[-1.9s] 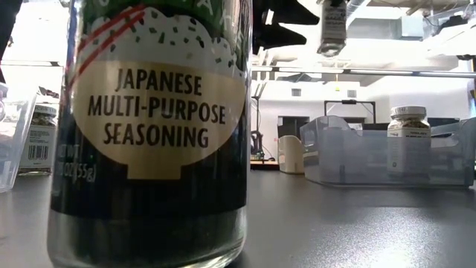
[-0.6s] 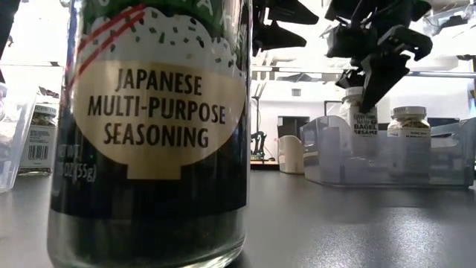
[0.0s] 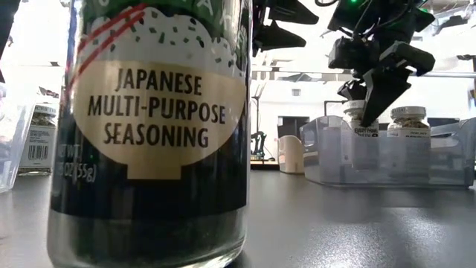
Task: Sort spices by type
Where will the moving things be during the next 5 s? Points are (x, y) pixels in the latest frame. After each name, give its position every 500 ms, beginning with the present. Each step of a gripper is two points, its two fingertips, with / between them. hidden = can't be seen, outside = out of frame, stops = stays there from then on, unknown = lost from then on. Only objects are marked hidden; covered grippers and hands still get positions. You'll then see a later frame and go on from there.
white-lidded bagel sesame seasoning jar: (361, 136) (363, 137) (365, 142) stops
robot's left gripper: (305, 42)/(315, 22) (305, 42)/(315, 22) (306, 41)/(315, 21) (306, 41)/(315, 21) (306, 41)/(315, 21) (306, 41)/(315, 21) (305, 42)/(315, 22) (303, 45)/(315, 23) (254, 83)/(269, 70) (244, 49)/(251, 40) (205, 59)/(210, 50)
robot's right gripper: (359, 125)/(347, 130) (364, 127)/(351, 132) (366, 133)/(354, 138) (366, 132)/(354, 137) (368, 132)/(355, 137) (369, 132)/(354, 138) (362, 99)/(346, 109) (382, 60)/(372, 75) (401, 29)/(394, 52) (396, 33)/(392, 57) (374, 47)/(377, 68)

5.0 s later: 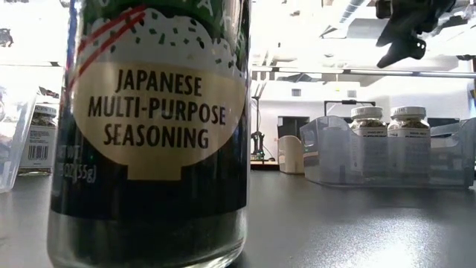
robot's left gripper: (205, 59)/(210, 50) (166, 53)/(169, 45) (152, 75)/(149, 70) (151, 76)/(154, 72) (136, 97)/(146, 96) (127, 111)/(136, 111) (123, 117)/(133, 117) (122, 117)/(133, 117) (147, 115)/(141, 113) (154, 129)/(138, 130) (155, 131)/(136, 131)
robot's right gripper: (374, 47)/(377, 68) (369, 45)/(373, 67) (363, 46)/(369, 68) stops

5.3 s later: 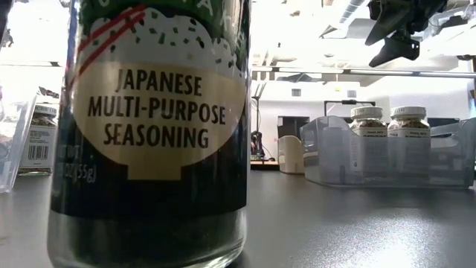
red-labelled spice container: hidden hidden hidden hidden (34, 15) hidden hidden (0, 130) stops
robot's left gripper: (158, 135)/(138, 136) (153, 147)/(134, 147) (145, 142)/(130, 140) (154, 91)/(142, 88) (98, 38)/(81, 23) outside outside outside outside outside outside

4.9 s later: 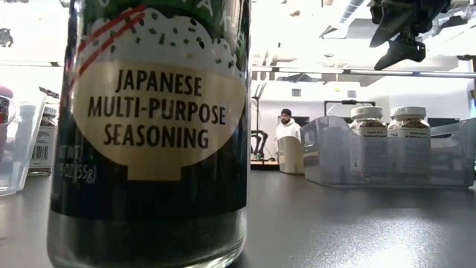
robot's right gripper: (367, 49)/(374, 71) (367, 49)/(374, 71) (367, 49)/(374, 71) (367, 49)/(374, 71) (366, 49)/(374, 71) (367, 49)/(374, 71) (367, 49)/(374, 71) (366, 49)/(375, 71) (366, 49)/(375, 71) (366, 49)/(375, 71) (360, 42)/(366, 65)

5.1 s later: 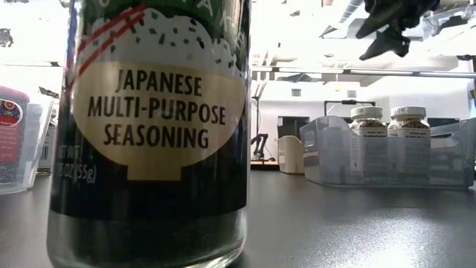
robot's left gripper: outside outside (162, 44)/(152, 21) (145, 49)/(134, 24) (144, 52)/(132, 28) (144, 52)/(132, 28) (145, 50)/(131, 29) (143, 54)/(128, 36) (139, 59)/(123, 42) stops
robot's right gripper: (355, 37)/(359, 61) (325, 14)/(322, 39) outside/(308, 7) (314, 17)/(301, 43) (313, 22)/(300, 56) (334, 43)/(330, 69) outside/(286, 25) outside outside outside/(145, 22) outside/(145, 61)

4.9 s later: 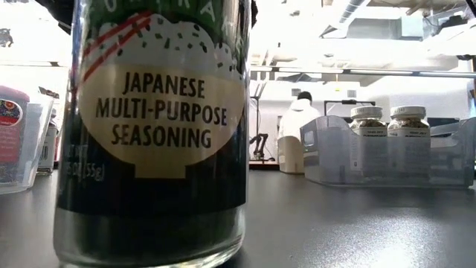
green Japanese furikake seasoning jar: (158, 111) (186, 95) (213, 79) (266, 35) (308, 30) (324, 69) (309, 119) (304, 134) (300, 144) (301, 146) (302, 148)
robot's left gripper: (139, 59)/(123, 43) (139, 60)/(123, 43) (139, 60)/(123, 43) (139, 60)/(127, 40) (146, 53)/(137, 32) (155, 50)/(153, 31) (155, 50)/(154, 31) stops
robot's right gripper: outside/(159, 49) outside/(140, 71) outside/(152, 71) outside/(229, 8) (307, 1)/(303, 18) (318, 68)/(315, 77) (301, 112)/(298, 117) (298, 132)/(295, 137) (296, 138)/(293, 142) (300, 143)/(297, 146) (298, 142)/(296, 146)

